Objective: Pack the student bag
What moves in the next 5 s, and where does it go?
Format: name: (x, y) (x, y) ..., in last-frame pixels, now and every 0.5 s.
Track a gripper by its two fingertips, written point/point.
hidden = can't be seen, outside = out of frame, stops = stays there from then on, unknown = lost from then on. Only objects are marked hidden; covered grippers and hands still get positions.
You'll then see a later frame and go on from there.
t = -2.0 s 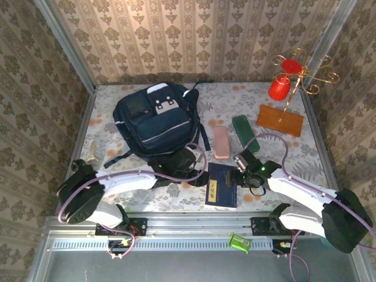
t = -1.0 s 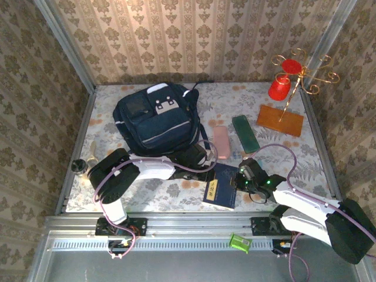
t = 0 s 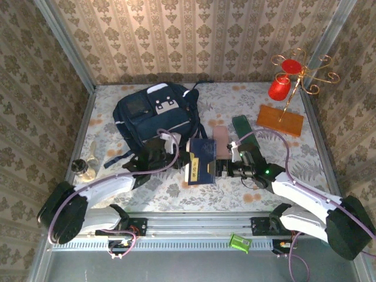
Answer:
dark blue book with yellow label: (201, 162) (196, 149) (197, 143) (212, 136) (221, 133) (223, 136) (223, 137) (223, 138) (215, 140) (194, 138) (177, 130)
robot's left gripper: (193, 155)/(193, 155) (184, 143)/(184, 143) (182, 137)/(183, 137) (171, 128)/(183, 132) (177, 138)/(184, 145) (173, 134)/(183, 143) (170, 141)/(179, 151) (173, 143)/(176, 146) (172, 131)/(173, 132) (169, 106)/(169, 106) (170, 104)/(170, 104)
robot's right gripper: (209, 167)/(224, 167) (200, 156)/(207, 155) (201, 145)/(201, 145) (218, 129)/(219, 130) (225, 135)/(227, 135) (226, 136)/(227, 137) (225, 138)/(227, 139) (225, 140)/(226, 140) (218, 140)/(219, 141) (196, 143)/(197, 144) (177, 126)/(178, 128)

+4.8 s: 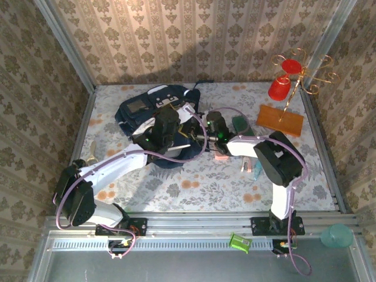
robot's left gripper: (170, 105)/(170, 105) (171, 105)/(171, 105) (168, 104)/(168, 104) (167, 104)/(167, 104) (166, 104)/(166, 104) (165, 112)/(165, 112) (171, 134)/(171, 134) (183, 144)/(183, 144) (191, 136)/(201, 141) (138, 140)/(154, 137) (123, 145)/(135, 135)
robot's right gripper: (180, 131)/(180, 132) (174, 117)/(174, 119) (168, 113)/(171, 118) (176, 119)/(178, 121) (172, 121)/(175, 124) (188, 124)/(195, 126) (196, 145)/(202, 146) (202, 139)/(203, 140) (212, 124)/(215, 125) (198, 134)/(205, 133) (183, 155)/(191, 153)

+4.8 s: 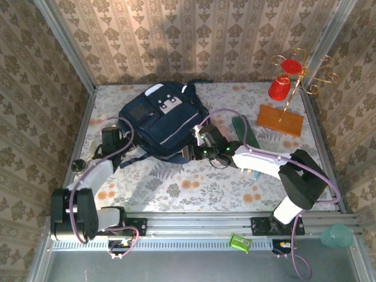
robot's left gripper: (123, 145)/(136, 136) (128, 140)/(137, 132) (136, 139)/(137, 138) (148, 145)/(148, 145) (152, 146)/(152, 146) (151, 144)/(151, 144) (151, 145)/(151, 145) (151, 146)/(151, 146) (146, 146)/(146, 146) (140, 147)/(140, 147) (128, 146)/(137, 141)
robot's right gripper: (185, 152)/(193, 150) (183, 155)/(191, 153) (187, 152)/(194, 151) (198, 138)/(208, 137) (171, 164)/(179, 159) (156, 166)/(164, 161) (155, 158)/(160, 154) (161, 157)/(162, 157) (177, 161)/(178, 161) (195, 161)/(196, 160) (193, 165)/(193, 165)

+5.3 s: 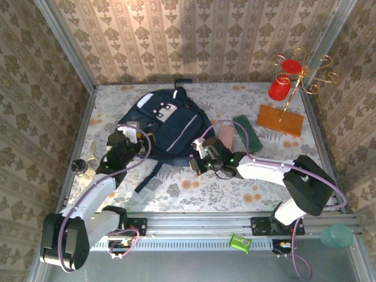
navy blue backpack: (166, 127) (165, 126) (164, 126) (163, 126) (163, 127) (163, 128) (162, 129) (160, 129) (159, 131) stops
robot's left gripper: (140, 133)/(151, 134) (177, 149)/(184, 162) (181, 149)/(183, 156) (178, 153)/(178, 153) (177, 147)/(181, 161) (191, 144)/(194, 155) (185, 150)/(185, 150) (171, 144)/(175, 153) (189, 142)/(194, 153) (190, 149)/(190, 149) (185, 149)/(185, 150)
robot's right gripper: (191, 164)/(192, 164) (191, 162)/(192, 161) (190, 161)/(191, 161) (204, 153)/(205, 153) (205, 151)/(206, 151) (201, 152)/(202, 152) (203, 151)/(204, 151) (205, 147)/(206, 147) (199, 152)/(199, 152) (199, 152)/(200, 152) (201, 147)/(202, 147)

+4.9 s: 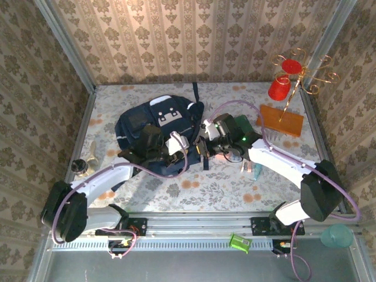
navy blue backpack: (159, 134) (162, 134) (164, 134) (167, 134) (167, 134) (167, 134) (165, 131) (163, 126) (162, 129) stops
robot's left gripper: (186, 149)/(187, 150) (184, 148)/(184, 148) (179, 148)/(179, 149) (182, 147)/(182, 148) (180, 146)/(181, 146) (180, 147)/(180, 148) (179, 144)/(180, 145) (163, 144)/(163, 145) (168, 148)/(168, 148) (169, 149)/(170, 150) (172, 152)/(173, 152)
robot's right gripper: (200, 148)/(201, 148) (203, 145)/(203, 145) (201, 143)/(201, 143) (202, 146)/(203, 146) (206, 143)/(206, 142) (197, 147)/(197, 147) (204, 144)/(204, 144) (217, 136)/(217, 136) (195, 139)/(202, 139) (190, 133)/(197, 138) (187, 136)/(192, 142)

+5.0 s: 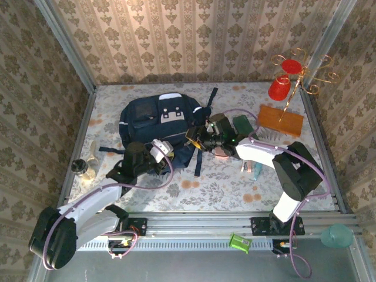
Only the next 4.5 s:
robot's left gripper: (172, 152)/(173, 152) (175, 154)/(176, 154) (173, 149)/(174, 149) (174, 150)/(180, 158) (177, 151)/(181, 157) (174, 152)/(174, 152) stops
robot's right gripper: (187, 136)/(192, 142) (186, 135)/(188, 137) (182, 126)/(183, 127) (184, 135)/(184, 135) (183, 137)/(183, 137) (186, 141)/(191, 143) (190, 152)/(197, 148) (182, 153)/(188, 149) (183, 152)/(185, 150) (187, 150)/(187, 150)

